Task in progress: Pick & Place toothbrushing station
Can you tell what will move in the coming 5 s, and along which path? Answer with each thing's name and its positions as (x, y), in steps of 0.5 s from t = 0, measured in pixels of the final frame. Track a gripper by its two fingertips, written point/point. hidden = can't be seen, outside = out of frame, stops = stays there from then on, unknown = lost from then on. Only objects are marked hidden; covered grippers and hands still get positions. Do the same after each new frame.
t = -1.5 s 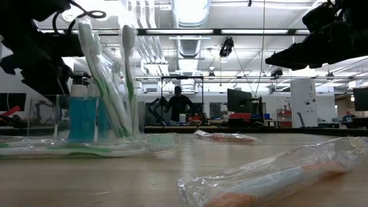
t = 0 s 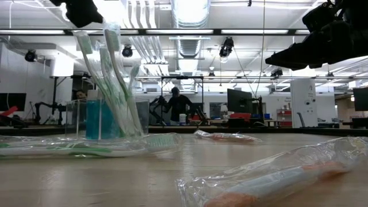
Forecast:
clear plastic toothbrush holder: (108, 120) (108, 120) (108, 120) (108, 120) (108, 120) (108, 120) (109, 120) (122, 120) (147, 120) (153, 120) (154, 121)
robot's left gripper: (104, 19)/(98, 9) (147, 20)/(143, 12) (172, 35)/(175, 30) (162, 52)/(163, 48) (131, 12)/(131, 5) (73, 52)/(76, 47) (65, 98)/(71, 95) (90, 108)/(98, 106) (122, 107)/(128, 106) (118, 108)/(125, 107) (106, 70)/(107, 63)

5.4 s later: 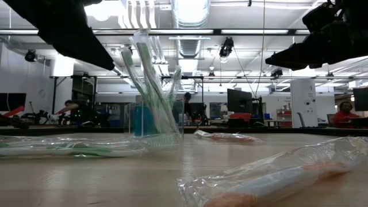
wrapped green and white toothbrush: (85, 145) (85, 145) (85, 145) (85, 145) (85, 145) (84, 144) (81, 139) (110, 92) (139, 44) (159, 17) (169, 11)
robot's left gripper: (112, 62)/(110, 56) (132, 53)/(133, 49) (129, 92)/(130, 90) (133, 123)/(133, 122) (127, 138)/(124, 137) (128, 144)/(127, 143) (133, 133)/(133, 133) (154, 91)/(154, 91) outside outside outside

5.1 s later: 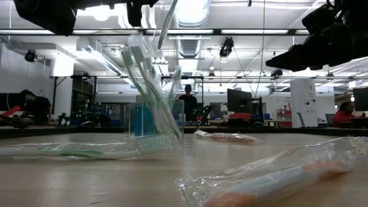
clear plastic toothbrush holder: (154, 121) (154, 121) (154, 121) (154, 121) (154, 121) (154, 121) (154, 121) (153, 121) (150, 121) (146, 121) (144, 121)
wrapped green and white toothbrush: (171, 10) (176, 30) (172, 52) (178, 26) (184, 19) (189, 38) (194, 60) (192, 71) (183, 74) (174, 68) (170, 66)
robot's left gripper: outside (188, 5)/(188, 5) (190, 29)/(191, 28) outside outside (205, 14)/(205, 14) (214, 36)/(214, 36) (211, 44)/(212, 44) (204, 54)/(204, 54) (192, 44)/(193, 44) (187, 43)/(187, 43)

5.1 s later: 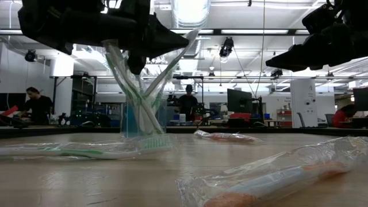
wrapped green and white toothbrush: (170, 67) (172, 58) (171, 63) (182, 40) (164, 8) (147, 10) (125, 82) (115, 134) (116, 135) (114, 143) (114, 145)
robot's left gripper: (187, 44)/(187, 43) (186, 35)/(186, 34) (186, 42)/(186, 41) (195, 16)/(195, 16) outside outside (176, 63)/(176, 63) (166, 122)/(166, 122) (164, 123)/(167, 122) (162, 124)/(167, 122) (158, 92)/(163, 90)

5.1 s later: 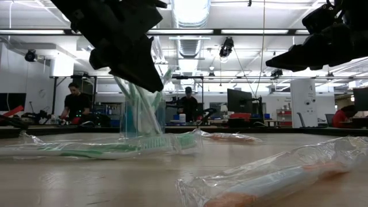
clear plastic toothbrush holder: (143, 121) (141, 121) (131, 121) (120, 121) stops
wrapped green and white toothbrush: (114, 145) (114, 145) (114, 145) (114, 145) (114, 145) (114, 145) (114, 145) (114, 145) (114, 145) (119, 132) (136, 71)
robot's left gripper: (154, 87)/(160, 85) (140, 103)/(147, 104) (121, 108)/(126, 111) (99, 101)/(105, 105) (110, 60)/(115, 58) (155, 40)/(160, 35) (182, 67)/(185, 64) (176, 115)/(179, 117) (175, 131)/(178, 135) (177, 136)/(178, 137) (187, 36)/(187, 36)

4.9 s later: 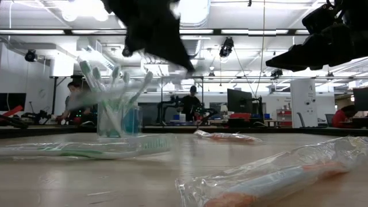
wrapped green and white toothbrush: (133, 87) (142, 27) (134, 42) (128, 59) (130, 82) (129, 94) stops
robot's left gripper: (190, 63)/(190, 62) (168, 2)/(168, 2) (147, 16)/(147, 16) (143, 35)/(143, 35) (148, 52)/(148, 52) (147, 62)/(147, 62) (142, 64)/(142, 64) (140, 65)/(140, 65) (136, 60)/(142, 55) (133, 49)/(140, 43) (132, 17)/(138, 8)

